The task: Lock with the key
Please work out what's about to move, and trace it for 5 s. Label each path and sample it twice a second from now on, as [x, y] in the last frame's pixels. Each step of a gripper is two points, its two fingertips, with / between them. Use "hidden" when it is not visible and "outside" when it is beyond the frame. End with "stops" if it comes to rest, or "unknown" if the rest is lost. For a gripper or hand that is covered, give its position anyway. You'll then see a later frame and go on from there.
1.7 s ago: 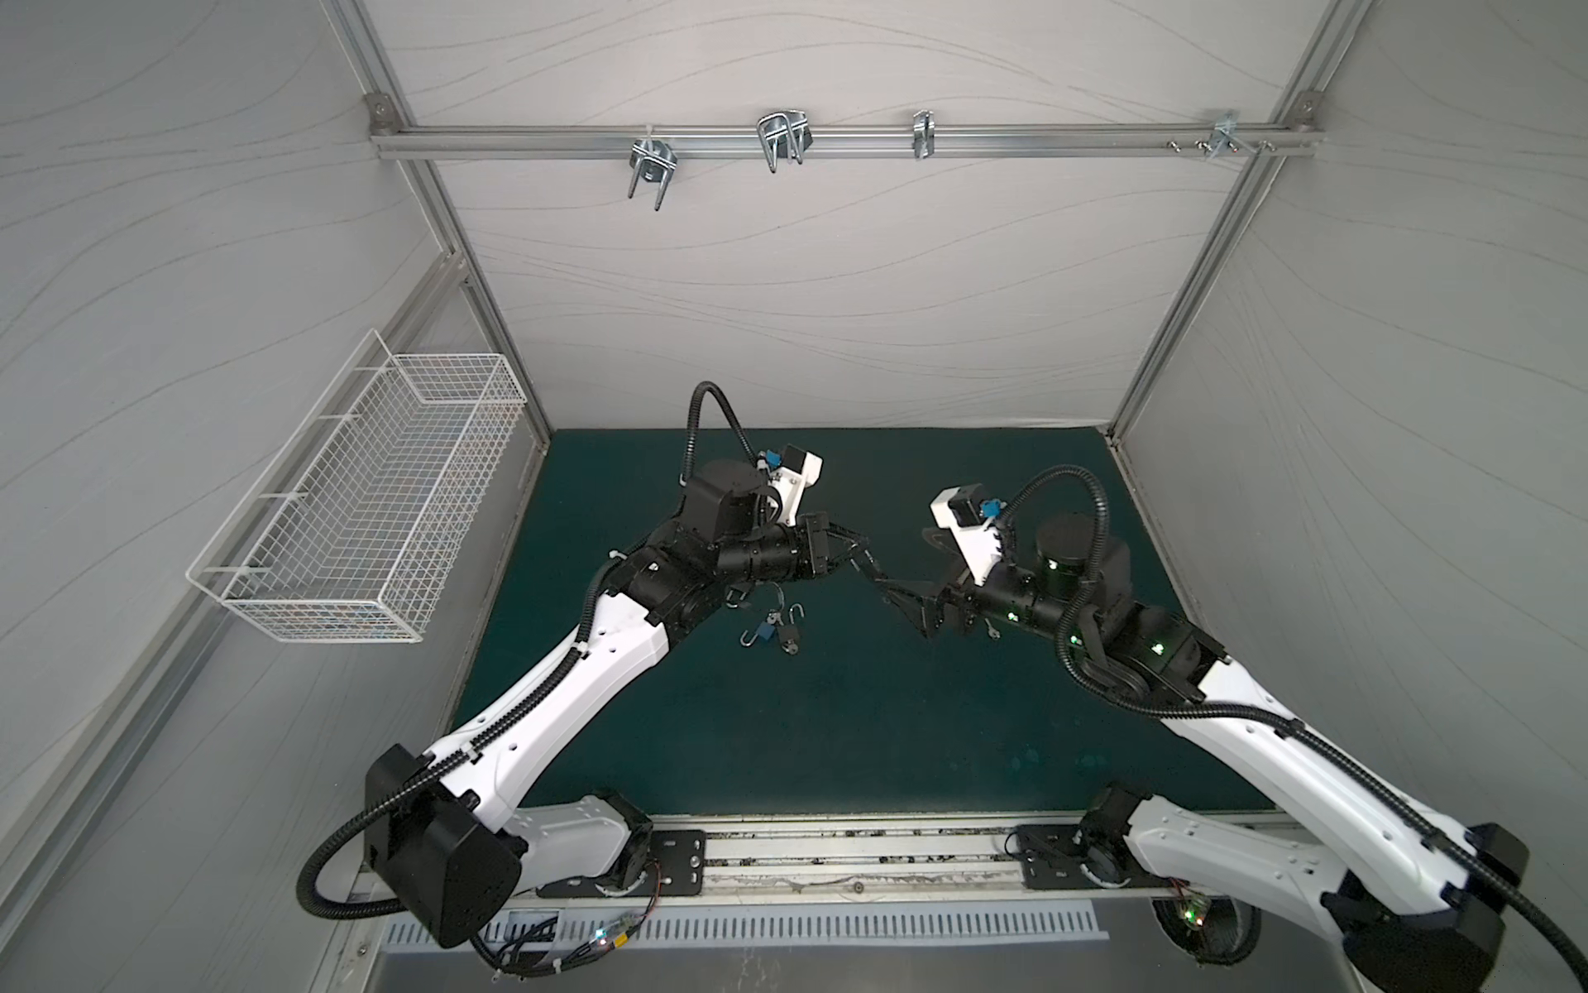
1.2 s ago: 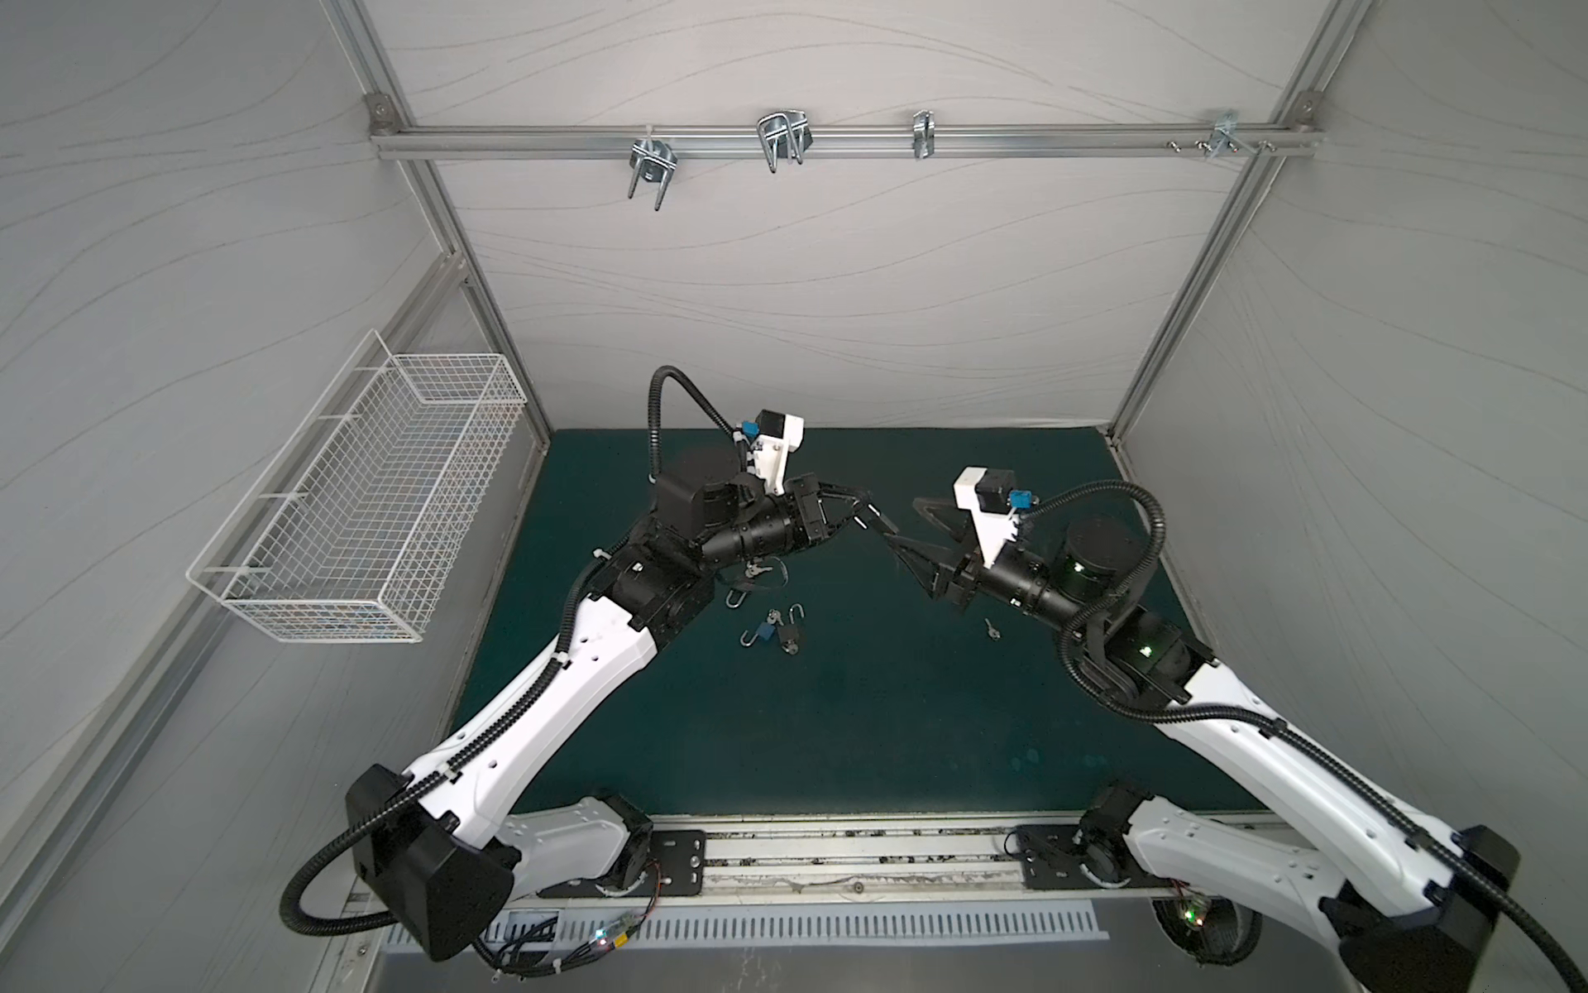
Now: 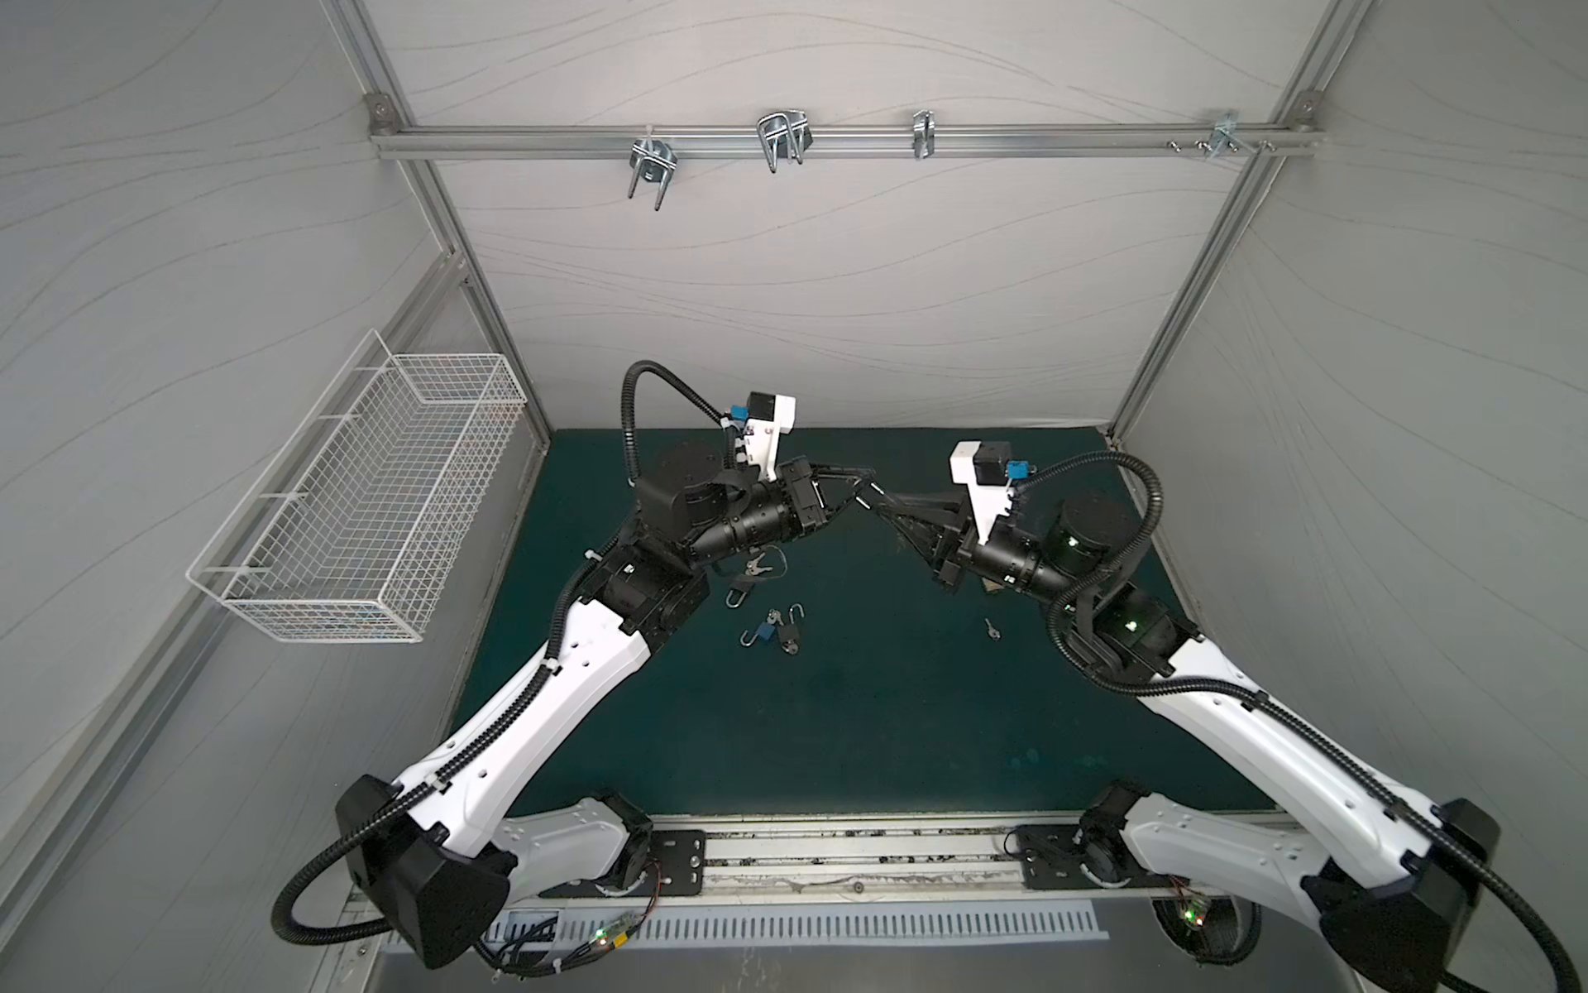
right gripper: [881, 494]/[873, 509] [881, 499]/[876, 511] [882, 494]/[877, 507] [885, 490]/[880, 502] [892, 486]/[887, 498] [897, 488]/[892, 501] [898, 498]/[893, 511] [896, 523]/[891, 536] [897, 516]/[889, 543] [892, 522]/[877, 552] [888, 526]/[876, 544]

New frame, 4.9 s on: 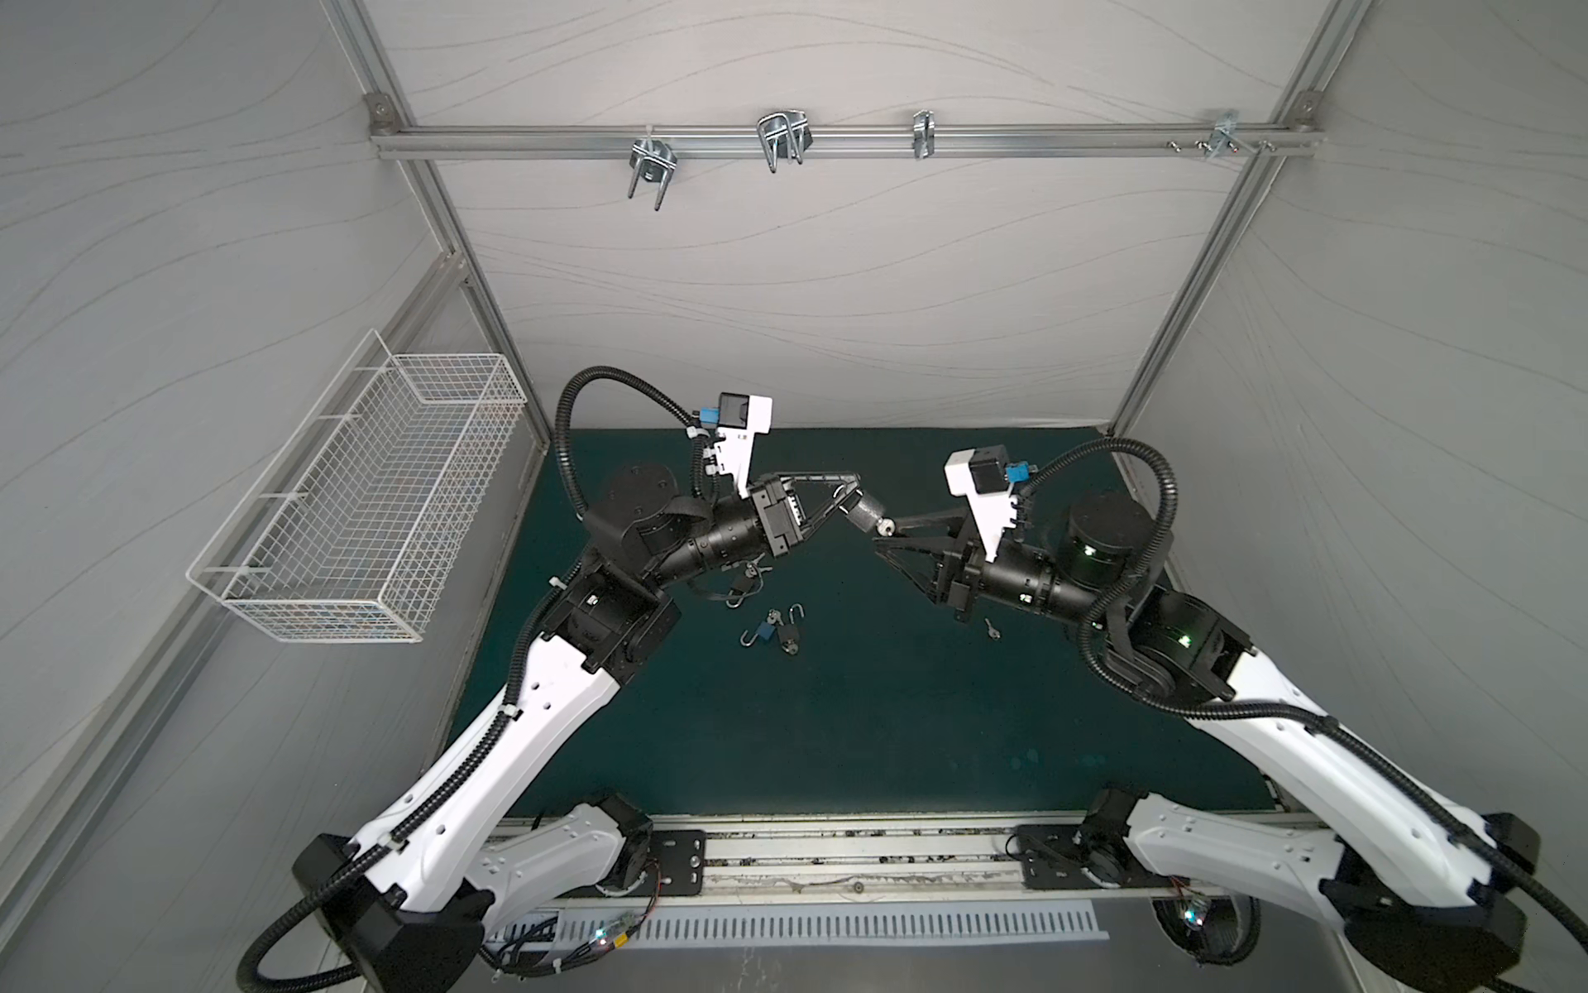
black padlock: [858, 506] [856, 504] [856, 511] [842, 525] [826, 539] [833, 611] [836, 640] [837, 641] [832, 634] [815, 613] [827, 600]
silver keys on ring: [886, 536] [881, 546] [881, 553] [896, 570] [913, 588] [943, 624] [948, 642] stops
left gripper: [858, 477]/[856, 484] [856, 474]/[854, 482] [856, 481]/[854, 489] [844, 496]/[842, 505] [831, 511]/[829, 521] [836, 588]/[834, 598] [838, 617]/[835, 627] [838, 618]/[836, 628] [834, 613]/[831, 623] [815, 595]/[813, 602] [825, 583]/[823, 590]
right gripper: [888, 524]/[873, 546] [888, 531]/[883, 539] [891, 538]/[886, 546] [903, 558]/[899, 565] [916, 578]/[913, 586] [946, 612]/[945, 621] [950, 627]/[950, 637] [949, 627]/[949, 637] [945, 622]/[950, 637] [918, 606]/[936, 636] [875, 627]/[905, 651]

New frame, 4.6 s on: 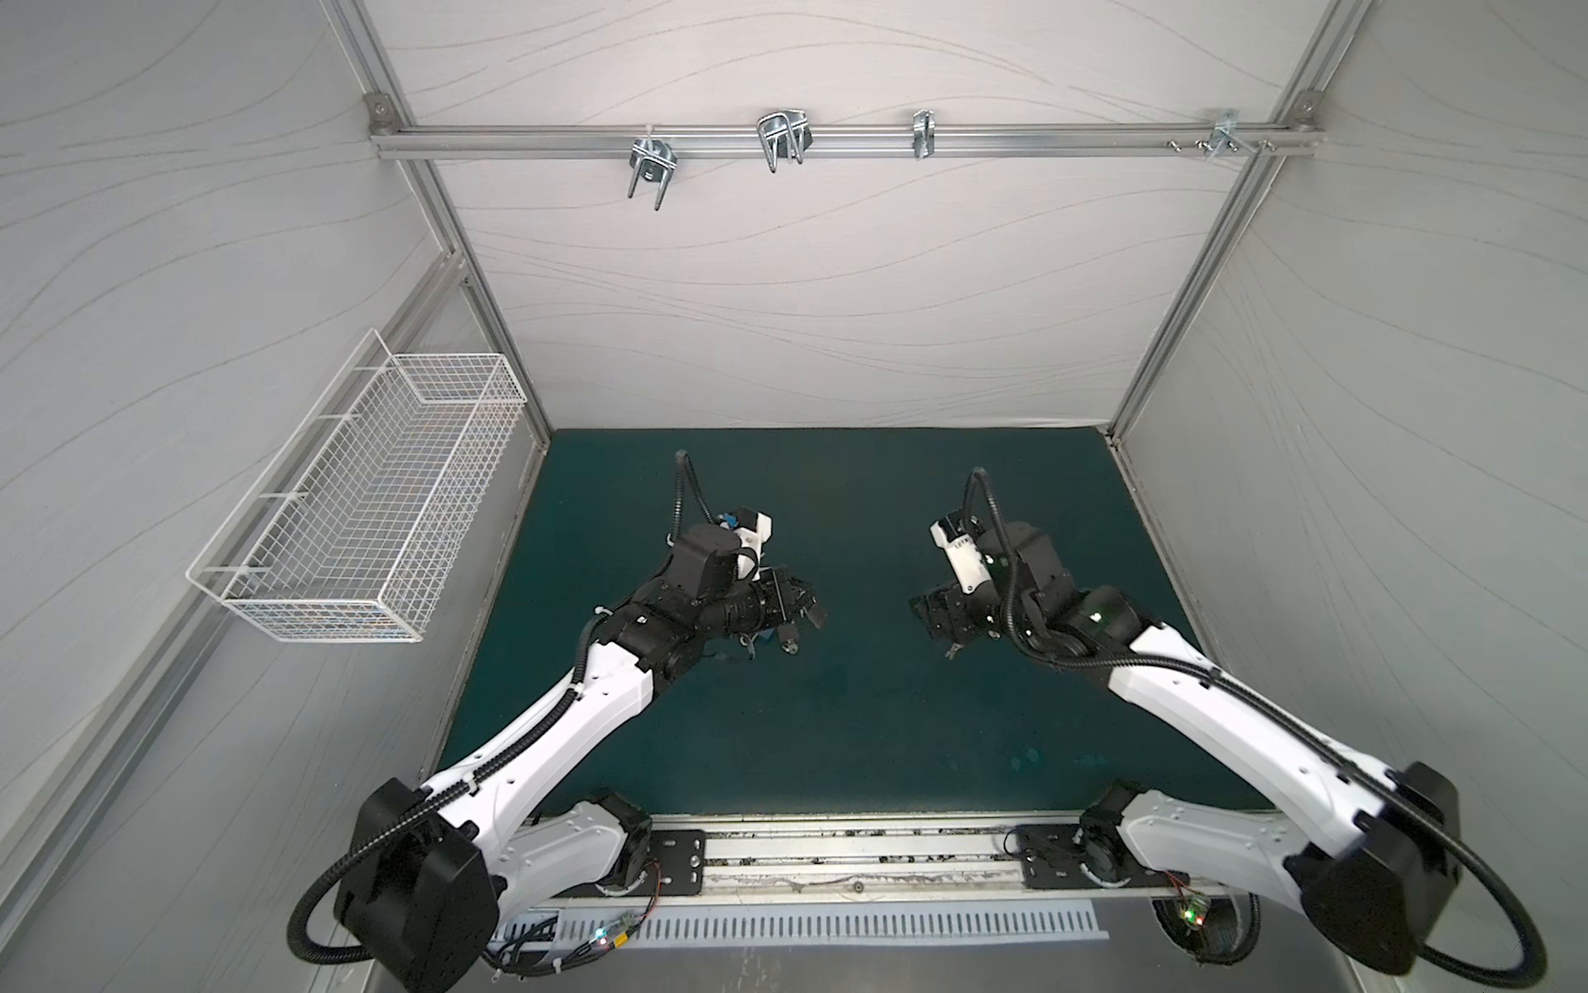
black padlock: [811, 608] [831, 598] [846, 601] [849, 598] [854, 593] [919, 602] [944, 599] [943, 588] [943, 591] hidden hidden
left gripper: [811, 591]/[809, 598] [829, 581]/[826, 588] [846, 581]/[844, 591] [848, 577]/[846, 591] [851, 571]/[849, 591] [839, 603]/[836, 640] [827, 618]/[825, 662] [816, 621]/[814, 665] [816, 624]/[811, 672] [796, 620]/[797, 655] [749, 609]/[756, 639]
right gripper: [913, 603]/[933, 636] [866, 633]/[898, 655] [851, 601]/[844, 621] [851, 595]/[844, 612] [854, 591]/[849, 603] [917, 600]/[920, 610] [939, 596]/[948, 605] [933, 583]/[948, 591] [929, 586]/[950, 595] [902, 588]/[921, 610] [835, 609]/[850, 635]

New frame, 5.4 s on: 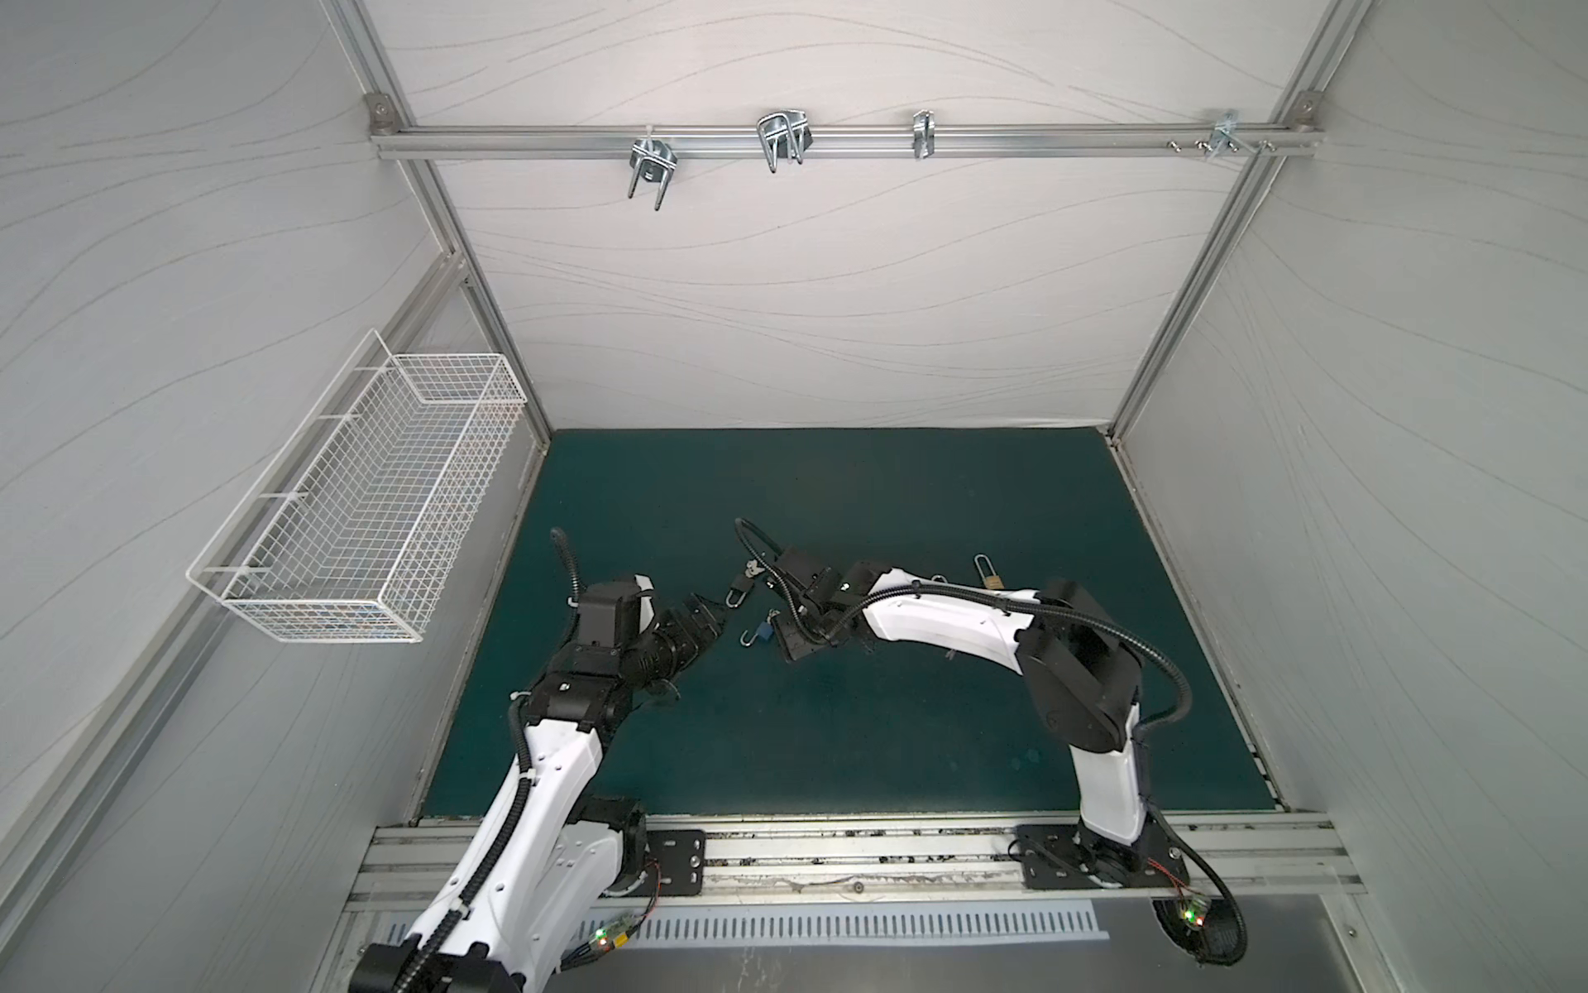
black padlock with key: hidden hidden hidden hidden [816, 611] [822, 615] [831, 622] [839, 624] [841, 594] [839, 585] [842, 578]
left gripper: [710, 601]/[722, 628] [712, 601]/[724, 626] [715, 603]/[724, 626] [710, 601]/[722, 626] [724, 595]/[733, 612] [755, 581]/[758, 590] [783, 562]/[785, 571] [814, 551]/[814, 559] [837, 555]/[836, 563] [850, 561]/[848, 569] [853, 562]/[853, 571]
right gripper: [779, 628]/[791, 655] [767, 631]/[782, 658] [767, 636]/[779, 658] [769, 640]/[779, 656] [804, 628]/[807, 642] [831, 619]/[829, 630] [846, 624]/[845, 635] [856, 624]/[856, 634] [858, 597]/[856, 607] [856, 590]/[854, 600] [857, 584]/[855, 594]

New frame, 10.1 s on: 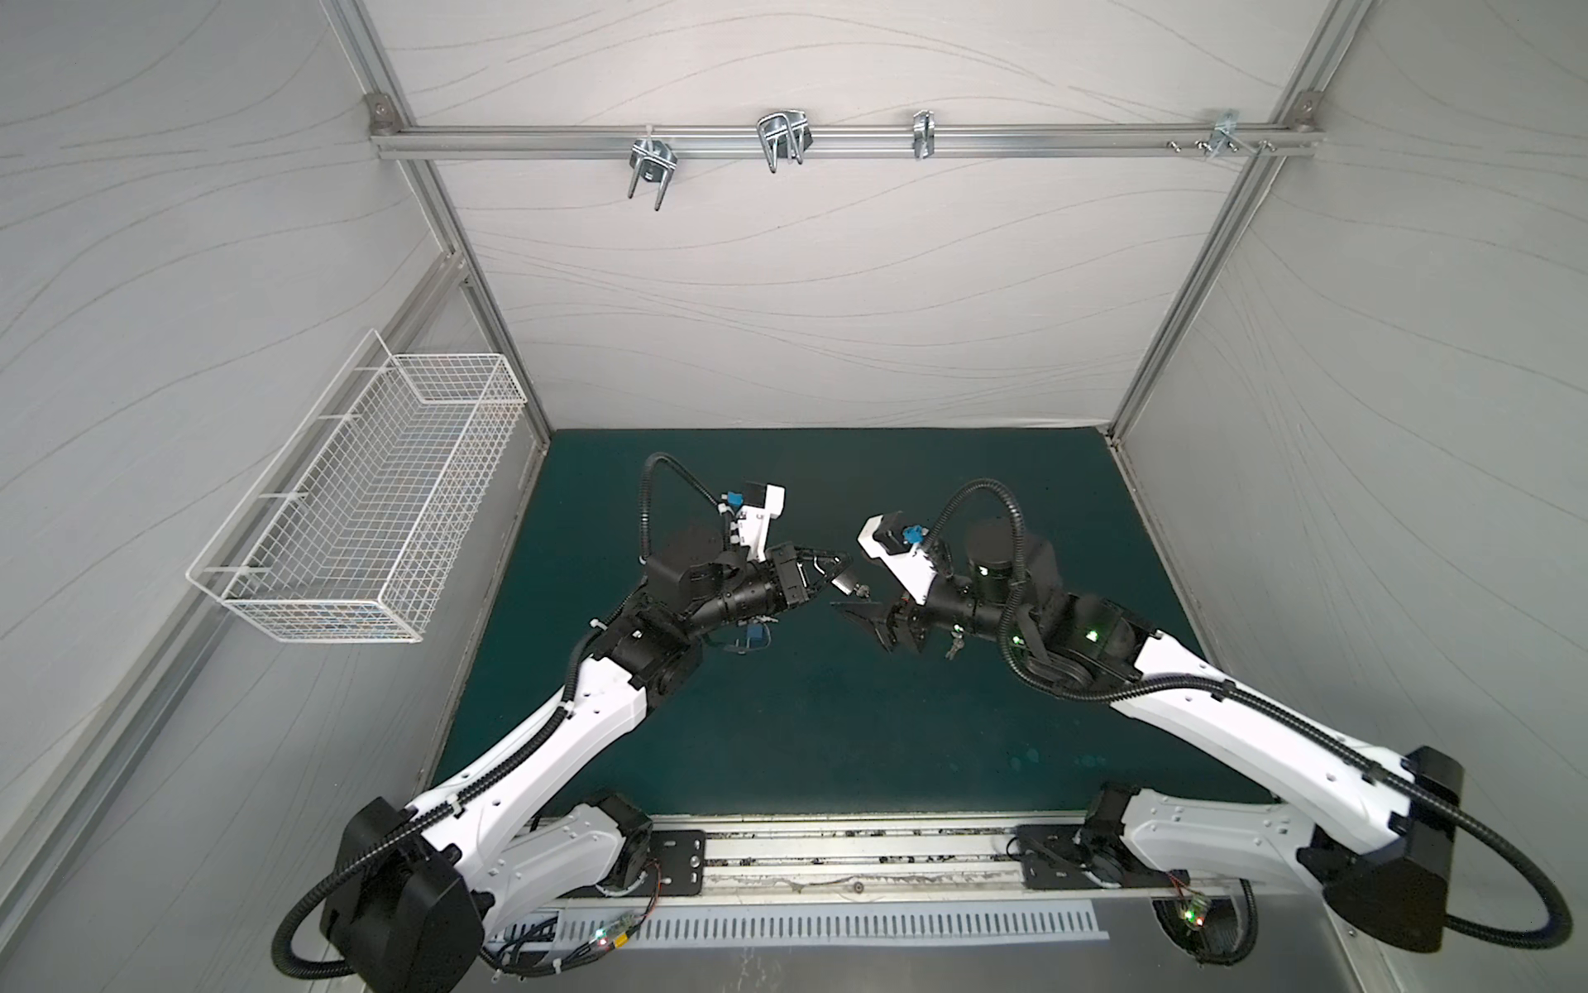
black padlock with key: [841, 578] [841, 577] [844, 576] [854, 578] [866, 582] [877, 586] stops
left gripper: [841, 559]/[839, 566] [843, 556]/[840, 565] [843, 549]/[842, 561] [841, 534]/[844, 551] [853, 550]/[852, 564] [864, 565]/[860, 576] [866, 570]/[863, 578] [868, 569]/[865, 576] [868, 568]/[866, 576] [876, 567]/[874, 575] [883, 566]/[881, 573]
right gripper: [858, 588]/[839, 608] [850, 577]/[837, 595] [847, 571]/[840, 587] [861, 578]/[854, 593] [874, 580]/[868, 596] [886, 581]/[881, 598] stops

